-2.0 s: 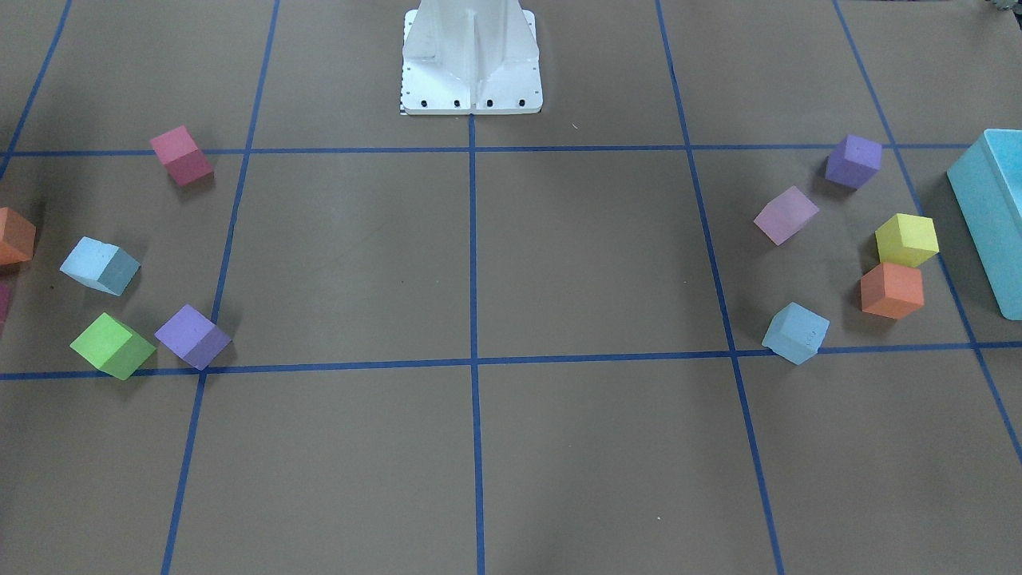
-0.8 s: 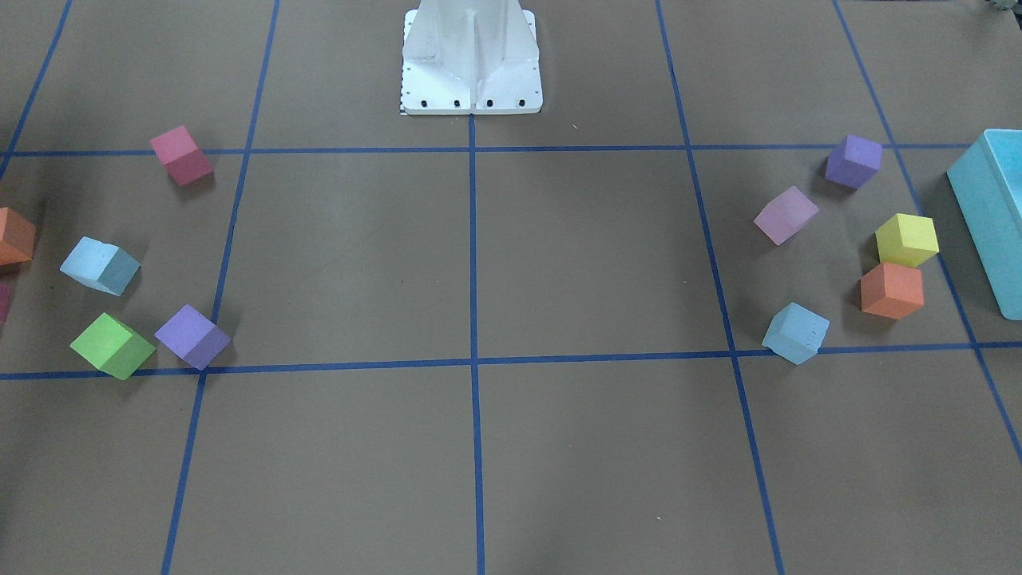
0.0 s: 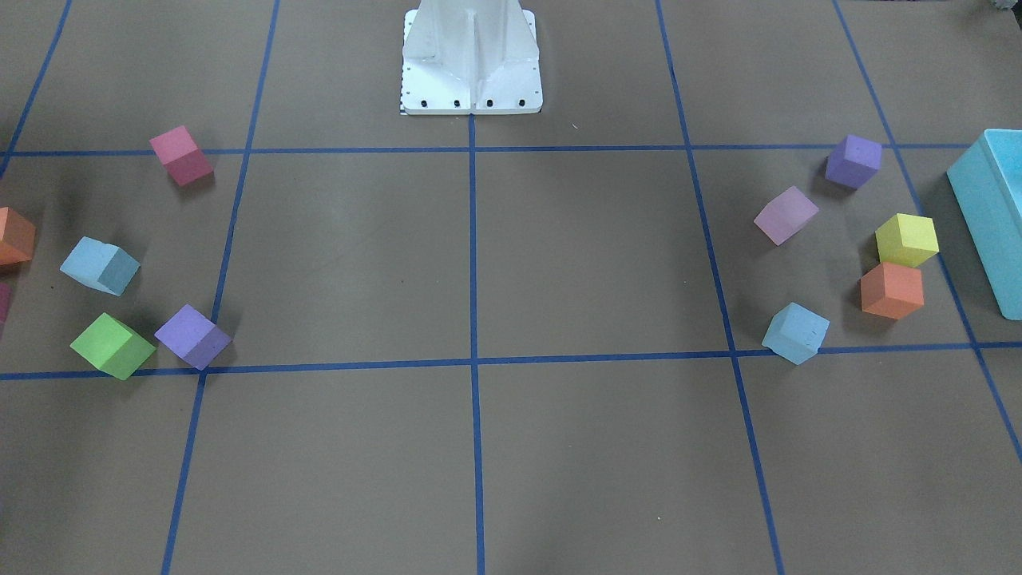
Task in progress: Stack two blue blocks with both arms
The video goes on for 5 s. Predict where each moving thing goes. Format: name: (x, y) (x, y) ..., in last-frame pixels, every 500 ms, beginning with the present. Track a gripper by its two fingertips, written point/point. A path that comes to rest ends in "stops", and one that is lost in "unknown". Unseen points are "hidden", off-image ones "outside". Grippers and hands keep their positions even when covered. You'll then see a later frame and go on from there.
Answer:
robot's right gripper: outside (11, 229)/outside (24, 229)/outside (32, 231)/outside (36, 230)/outside (59, 234)/outside (91, 253)/(26, 255) (93, 281)/(32, 283) (95, 282)/(35, 283) (102, 272)/(44, 272) (109, 266)/(51, 266)

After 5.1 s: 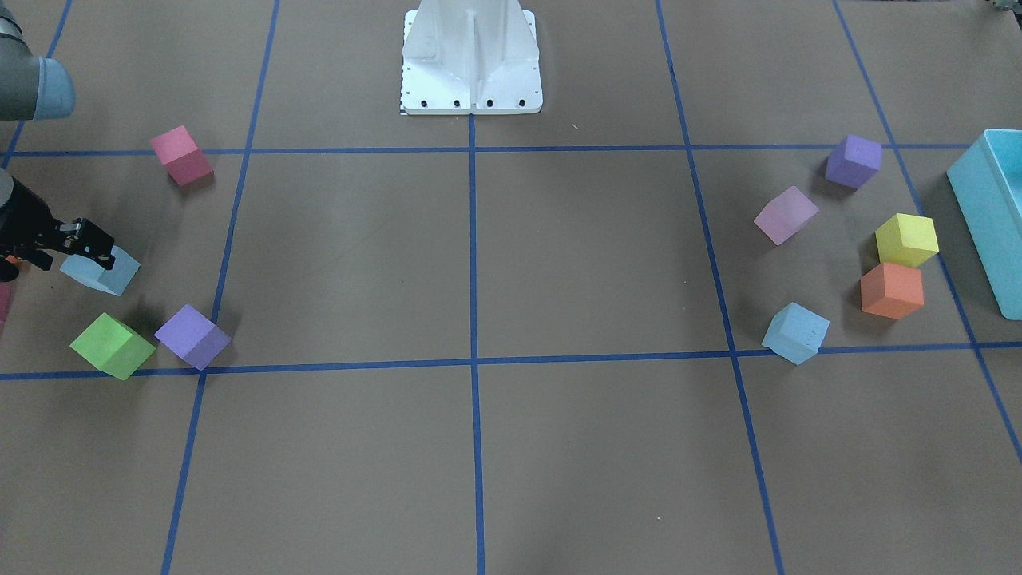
light blue block: (101, 265) (101, 265) (101, 265) (101, 265) (101, 265) (102, 265) (105, 265) (108, 265) (155, 250) (218, 235) (317, 226)
robot's right gripper: (110, 265)/(52, 266) (114, 265)/(56, 265) (117, 266)/(59, 265) (114, 268)/(57, 265) (119, 268)/(62, 264) (127, 268)/(75, 267) (126, 272)/(86, 272) (133, 270)/(95, 271) (165, 252)/(126, 255) (243, 239)/(202, 243) (340, 225)/(298, 232)

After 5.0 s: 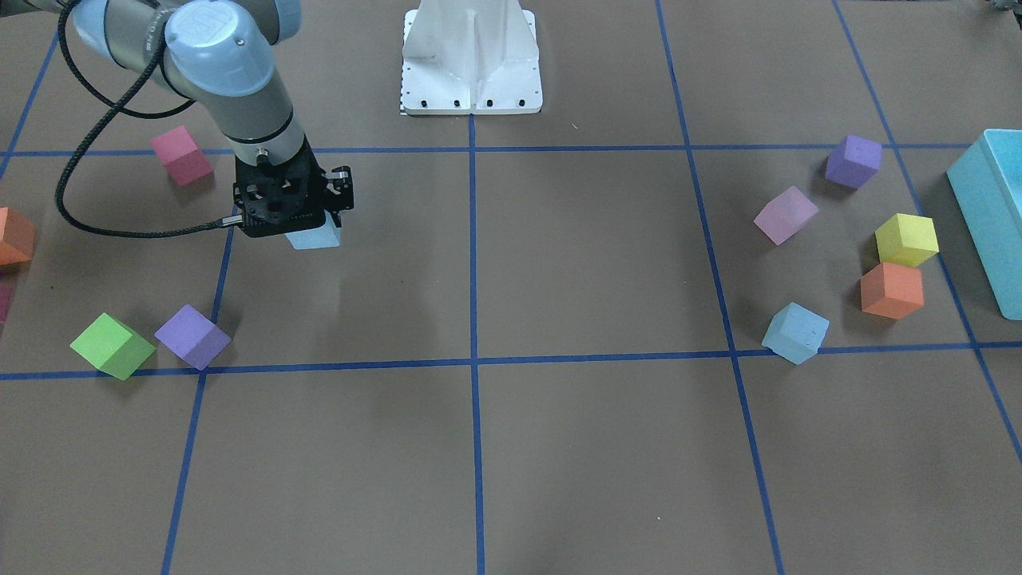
light blue block: (311, 225) (369, 237) (427, 248) (451, 251) (462, 251) (469, 250) stops
robot's left gripper: outside outside outside outside outside outside outside outside outside outside/(978, 280) (923, 297)/(862, 299)
robot's right gripper: (333, 226)/(291, 233) (410, 230)/(370, 238) (452, 248)/(415, 254) (474, 262)/(439, 266) (482, 263)/(447, 265) (488, 255)/(454, 257) (491, 253)/(455, 254) (500, 248)/(446, 251) (491, 239)/(432, 243) (424, 249)/(361, 254) (302, 275)/(231, 282)

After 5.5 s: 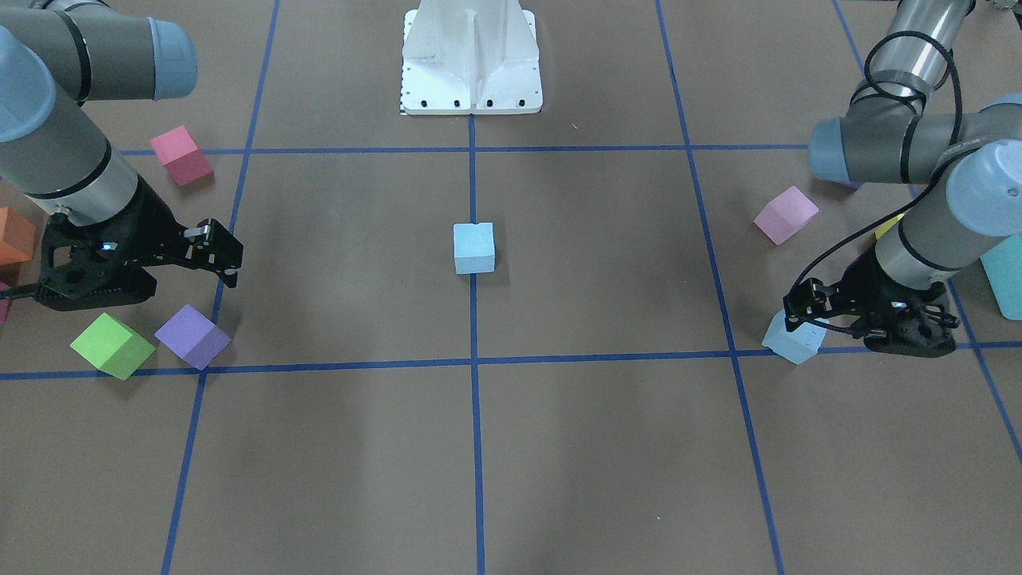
robot's left gripper: (853, 333)/(791, 325) (851, 356)/(789, 332) (851, 347)/(791, 324) (830, 333)/(773, 313) (831, 332)/(774, 311) (832, 334)/(776, 311) (832, 336)/(776, 314) (829, 339)/(773, 318) (819, 346)/(765, 325) (820, 345)/(769, 324) (811, 343)/(774, 328)

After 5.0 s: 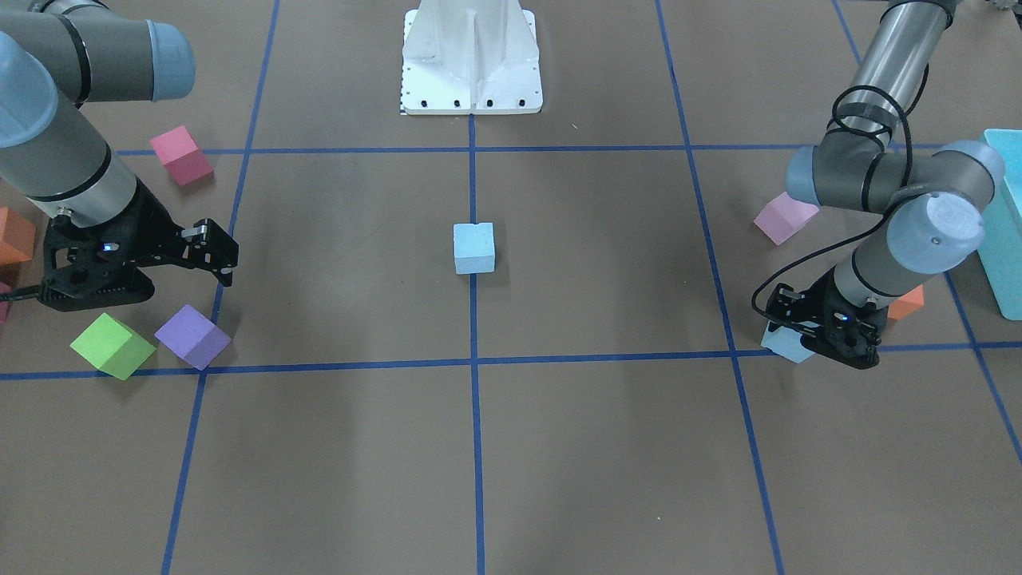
light blue block: (794, 332) (765, 317) (702, 283) (640, 252) (585, 243) (546, 240) (507, 236) (484, 233) stops
robot's left gripper: (812, 343)/(773, 328) (803, 340)/(767, 325) (757, 301)/(718, 293) (657, 246)/(618, 248) (603, 236)/(563, 242) (543, 235)/(503, 239) (516, 231)/(476, 234) (509, 229)/(470, 230) (505, 227)/(466, 228) (500, 231)/(460, 233) (504, 231)/(457, 233)

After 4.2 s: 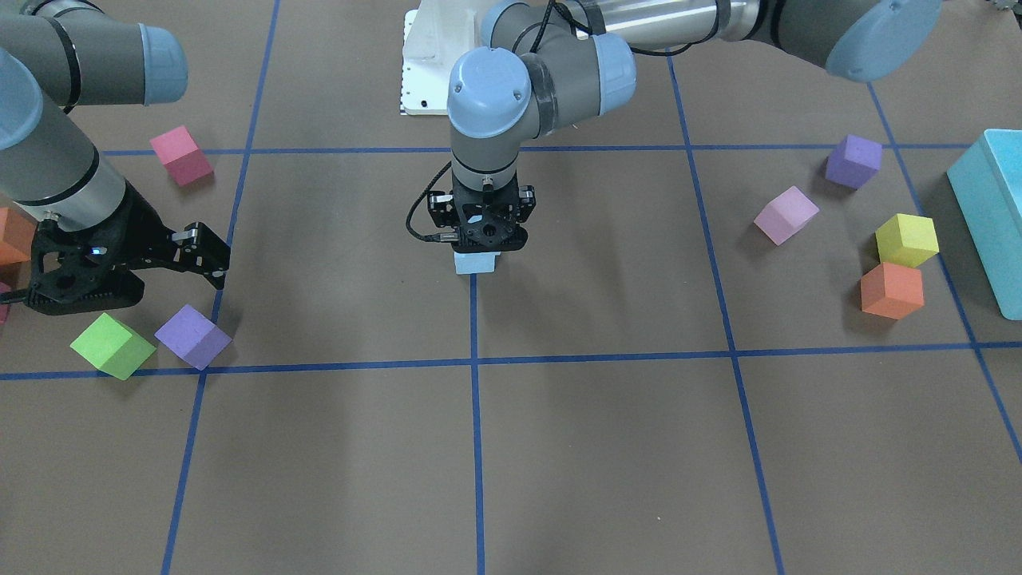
robot's left gripper: (502, 228)/(463, 230) (501, 232)/(460, 234) (508, 229)/(452, 231) (511, 215)/(452, 215) (566, 216)/(504, 213) (689, 230)/(620, 220) (895, 258)/(816, 242) outside/(982, 239) outside outside outside
robot's right gripper: (219, 284)/(145, 292) (218, 285)/(144, 293) (218, 284)/(144, 293) (219, 284)/(144, 292) (219, 284)/(144, 293) (140, 301)/(58, 307) (0, 317)/outside outside outside outside outside

